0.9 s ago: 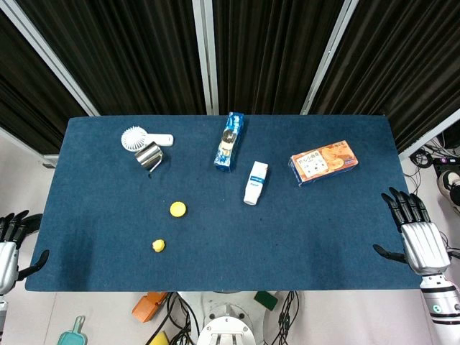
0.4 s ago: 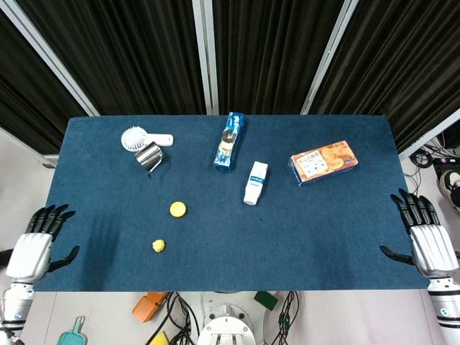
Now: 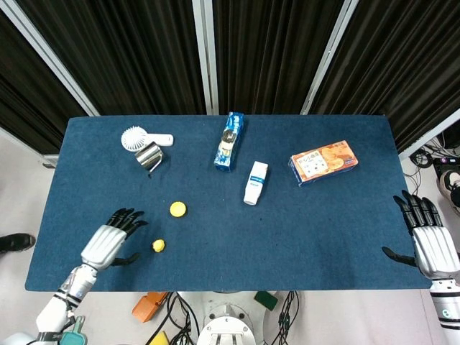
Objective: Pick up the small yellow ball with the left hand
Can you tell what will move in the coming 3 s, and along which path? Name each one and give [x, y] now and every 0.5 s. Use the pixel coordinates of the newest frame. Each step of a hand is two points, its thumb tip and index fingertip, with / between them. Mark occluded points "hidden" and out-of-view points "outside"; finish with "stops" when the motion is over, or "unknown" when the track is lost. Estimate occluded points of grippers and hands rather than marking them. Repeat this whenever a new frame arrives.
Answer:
small yellow ball: [158, 246] [158, 246] [159, 244] [166, 232] [180, 215] [179, 208] [179, 209]
left robot hand: [139, 254]/[147, 223] [152, 254]/[161, 232] [156, 252]/[161, 236] [164, 240]/[167, 226] [178, 222]/[182, 208] [177, 216]/[180, 202] [172, 213]/[179, 198]

